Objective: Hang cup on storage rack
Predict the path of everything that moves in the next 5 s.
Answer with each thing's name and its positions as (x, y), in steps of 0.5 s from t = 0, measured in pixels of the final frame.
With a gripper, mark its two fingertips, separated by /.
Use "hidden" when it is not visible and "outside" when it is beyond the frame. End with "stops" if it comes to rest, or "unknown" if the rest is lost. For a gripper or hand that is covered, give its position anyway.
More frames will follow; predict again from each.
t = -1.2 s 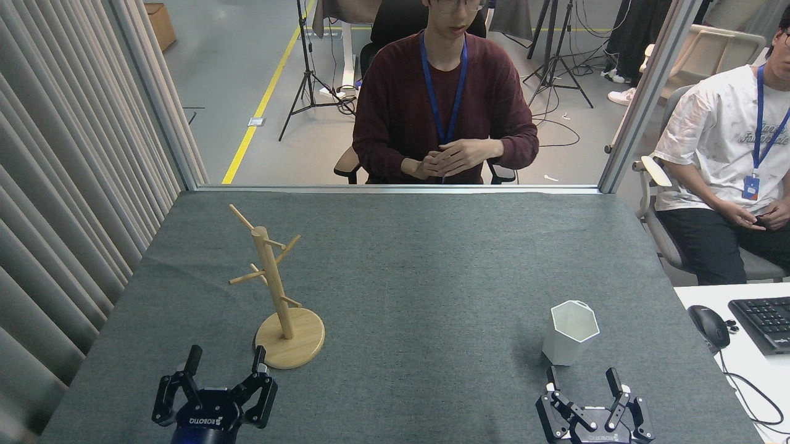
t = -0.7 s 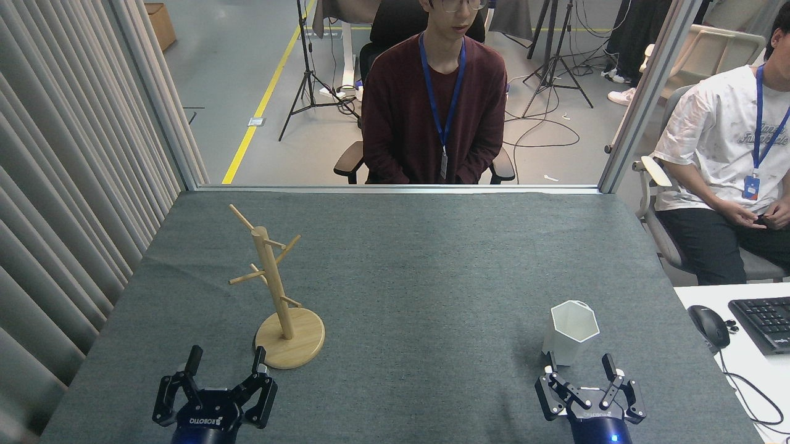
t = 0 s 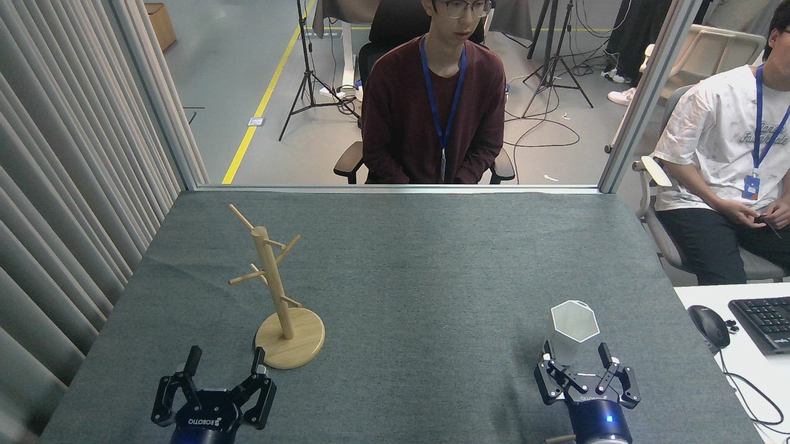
white hexagonal cup: (570, 332) (570, 332) (571, 322) (535, 312) (430, 319) (391, 360) (369, 371) (358, 368) (309, 339) (259, 315) (229, 305)
robot's left gripper: (209, 349)/(266, 351) (209, 347)/(266, 349) (209, 347)/(266, 349) (255, 348)/(311, 363) (339, 383)/(386, 417) (346, 368)/(393, 402) (362, 358)/(396, 384) (372, 362)/(389, 374) (313, 321)/(331, 329) (232, 295)/(248, 299) (223, 292)/(237, 298)
robot's right gripper: (601, 343)/(551, 342) (603, 337)/(554, 335) (594, 324)/(558, 322) (558, 296)/(529, 297) (433, 312)/(399, 324) (407, 351)/(373, 366) (381, 363)/(345, 380) (410, 346)/(346, 373) (584, 360)/(529, 350) (596, 373)/(540, 364) (597, 374)/(541, 365)

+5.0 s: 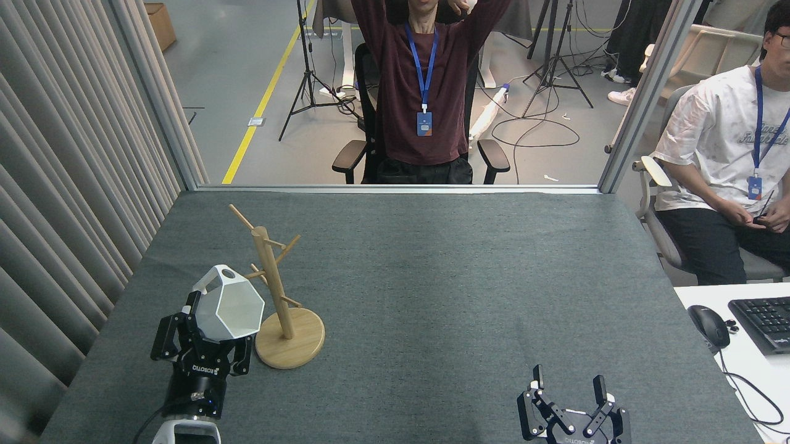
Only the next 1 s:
white hexagonal cup: (228, 305) (242, 301) (252, 305)
robot's left gripper: (223, 293)/(237, 298) (225, 288)/(268, 308) (231, 314)/(274, 334)

